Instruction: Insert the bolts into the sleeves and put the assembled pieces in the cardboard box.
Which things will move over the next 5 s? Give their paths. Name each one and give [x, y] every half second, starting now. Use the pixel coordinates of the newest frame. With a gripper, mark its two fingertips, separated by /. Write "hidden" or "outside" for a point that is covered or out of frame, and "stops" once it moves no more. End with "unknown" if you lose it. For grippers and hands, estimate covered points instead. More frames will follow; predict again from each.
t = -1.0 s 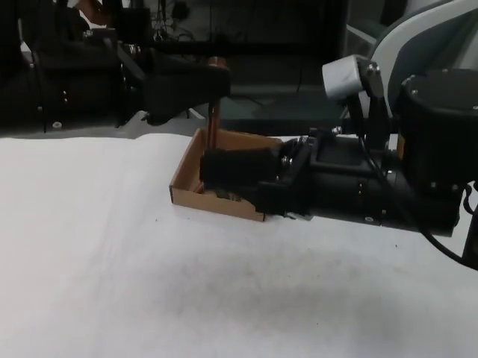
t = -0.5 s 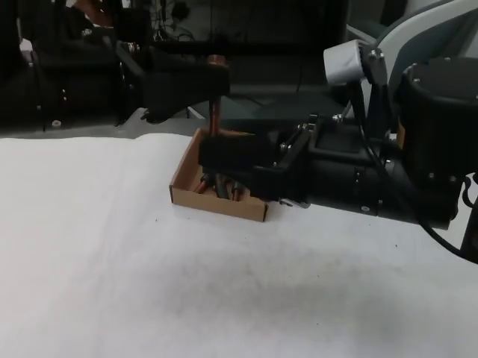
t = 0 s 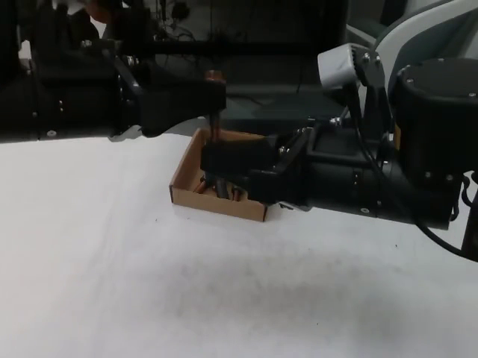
copper-colored bolt: [214, 117] [232, 151] [239, 150] [248, 177] [264, 161] [251, 164] [246, 191] [258, 194] stops
black cylindrical sleeve: [214, 162] [232, 141] [239, 137] [247, 165] [263, 149] [250, 154] [246, 186] [257, 192] stops
robot's left gripper: [212, 96]/[223, 99] [245, 133]/[245, 133] [240, 129]/[247, 132] [159, 92]/[194, 96] [62, 102]/[102, 103] [42, 137]/[83, 142] [26, 128]/[69, 136] [27, 152]/[69, 159] [17, 156]/[61, 171] outside outside
robot's right gripper: [211, 156]/[224, 153] [225, 138]/[237, 136] [227, 130]/[240, 128] [236, 168]/[249, 165] [267, 142]/[281, 142] [230, 153]/[242, 154] [236, 181]/[248, 181] [222, 169]/[261, 171] [234, 85]/[280, 82] [326, 137]/[388, 119] [432, 313]/outside

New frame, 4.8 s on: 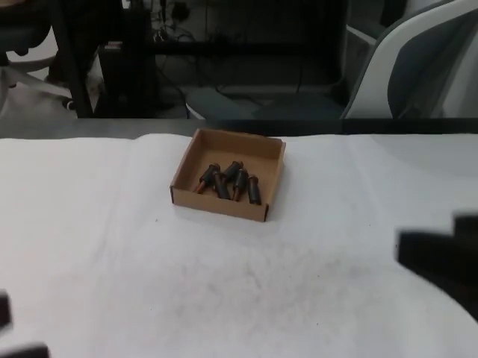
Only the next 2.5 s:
robot's left gripper: outside [50, 312]/[76, 337] [58, 350]/[87, 353] outside outside outside
robot's right gripper: [411, 247]/[466, 229] outside outside outside stops

